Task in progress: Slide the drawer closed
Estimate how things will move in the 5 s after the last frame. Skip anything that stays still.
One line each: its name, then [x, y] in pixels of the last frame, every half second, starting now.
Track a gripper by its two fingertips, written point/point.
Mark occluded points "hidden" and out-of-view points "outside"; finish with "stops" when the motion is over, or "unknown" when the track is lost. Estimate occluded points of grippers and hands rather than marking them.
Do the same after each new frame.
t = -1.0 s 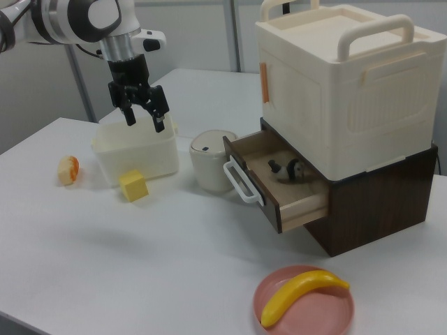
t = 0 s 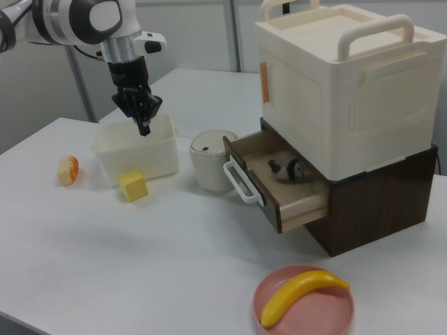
wooden drawer with white handle: [281, 176] [281, 176] [281, 176] [281, 176] [299, 170] [320, 163] stops
gripper: [147, 135]/[147, 135] [163, 139]/[163, 139] [207, 161]/[207, 161] [227, 188]/[227, 188] [249, 183]/[249, 183] [274, 175]/[273, 175] [277, 175]/[277, 175] [246, 167]/[246, 166] [182, 152]/[182, 152] [155, 145]/[154, 145] [149, 139]/[138, 137]

